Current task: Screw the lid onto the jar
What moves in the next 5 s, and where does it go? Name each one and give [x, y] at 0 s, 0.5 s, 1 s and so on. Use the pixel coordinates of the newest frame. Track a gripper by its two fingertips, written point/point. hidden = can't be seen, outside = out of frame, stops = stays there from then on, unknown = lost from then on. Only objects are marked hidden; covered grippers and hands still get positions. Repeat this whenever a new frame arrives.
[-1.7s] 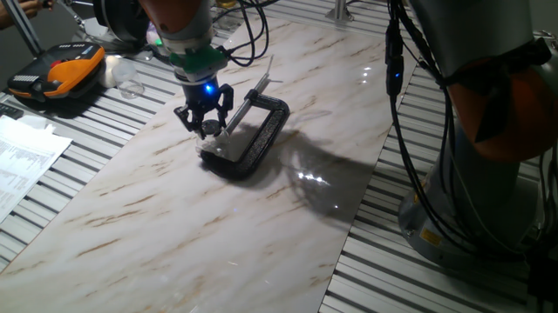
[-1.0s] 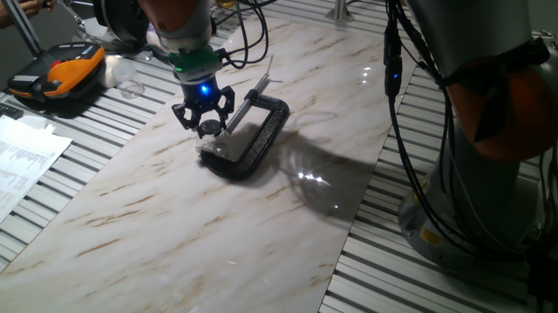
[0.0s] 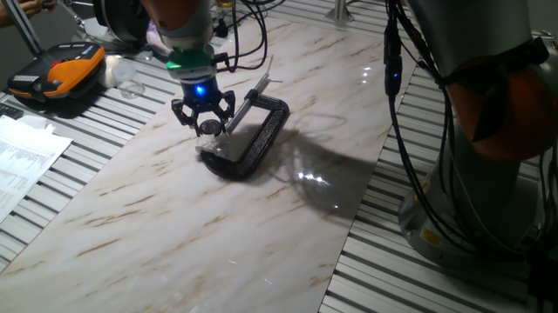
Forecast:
gripper: [200, 133]/[222, 130] [201, 133]/[222, 133] [198, 131]/[225, 133] [192, 128]/[228, 126] [190, 129]/[224, 123] [197, 131]/[217, 125] [199, 131]/[213, 125] [203, 135]/[213, 129] [203, 135]/[212, 128] [199, 138]/[212, 124] [200, 139]/[210, 124]

